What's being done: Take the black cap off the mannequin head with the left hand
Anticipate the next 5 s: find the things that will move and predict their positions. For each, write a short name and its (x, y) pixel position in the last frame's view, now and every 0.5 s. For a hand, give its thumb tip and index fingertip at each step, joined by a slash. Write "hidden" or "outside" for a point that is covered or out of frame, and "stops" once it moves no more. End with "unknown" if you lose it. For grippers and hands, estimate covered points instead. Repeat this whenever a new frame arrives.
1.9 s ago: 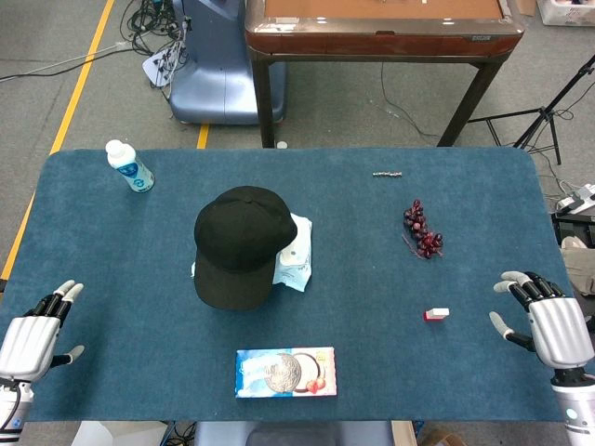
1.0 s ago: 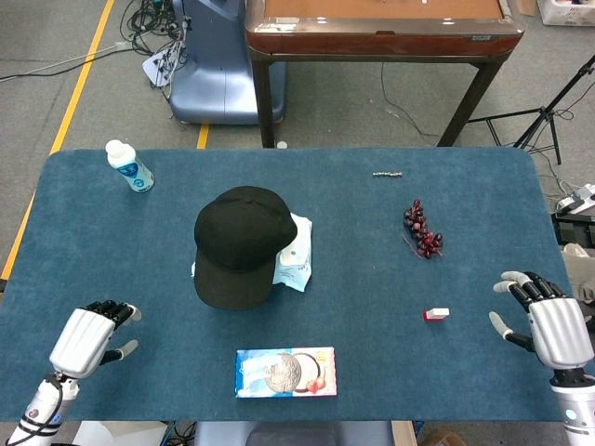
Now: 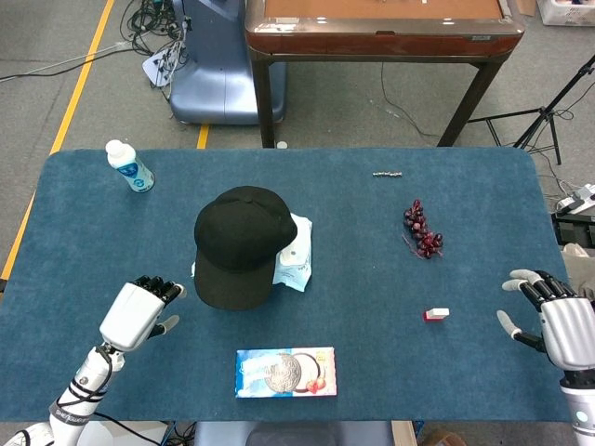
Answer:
left robot hand: (178, 318)/(184, 295) (197, 317)/(204, 295) (204, 313)/(211, 292) (215, 314)/(224, 294) (225, 311)/(233, 292) (229, 308)/(235, 289) (232, 306)/(236, 284) (233, 305)/(243, 278) (231, 301)/(239, 280) (227, 299)/(231, 285) (226, 300)/(229, 287)

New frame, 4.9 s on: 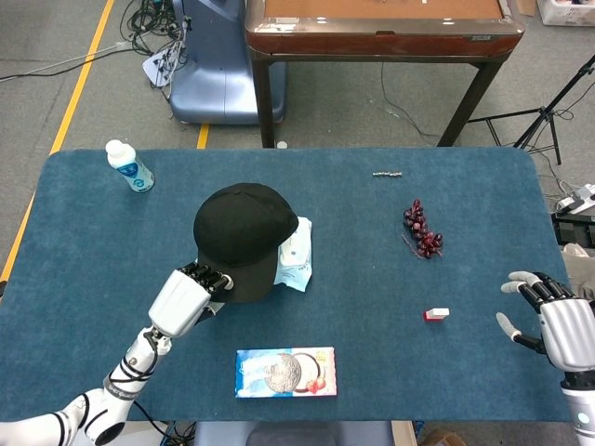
black baseball cap: (242, 241) (242, 241) (247, 234) (249, 234) (247, 231) (244, 225) (247, 222) (249, 219) (249, 212) (247, 205) (244, 199)
left robot hand: (226, 300)/(230, 287) (225, 299)/(229, 286) (232, 290)/(233, 277) (237, 287)/(239, 274) (243, 281)/(244, 269) (241, 274)/(243, 259) (241, 269)/(245, 253) (241, 264)/(247, 245) (240, 255)/(248, 235) (239, 246)/(248, 224) (237, 237)/(245, 215)

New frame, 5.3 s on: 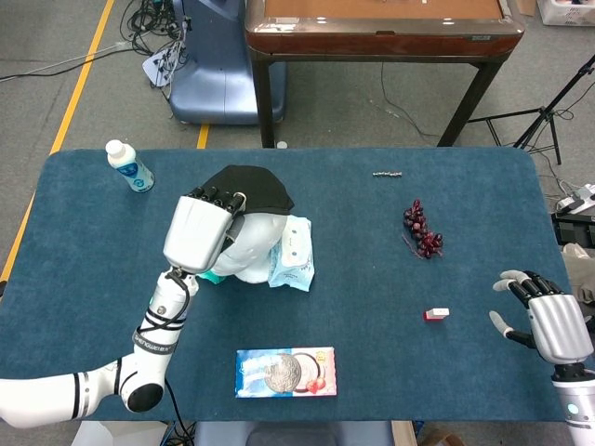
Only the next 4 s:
black baseball cap: (243, 195) (241, 189) (235, 179) (204, 164) (152, 177) (108, 210) (99, 243) (100, 283) (100, 295)
left robot hand: (234, 231)/(242, 209) (229, 220)/(234, 196) (224, 210)/(230, 187) (203, 193)/(206, 170) (162, 210)/(167, 195) (107, 242)/(113, 226) (99, 284)/(102, 267) (100, 319)/(101, 291) (92, 331)/(91, 300)

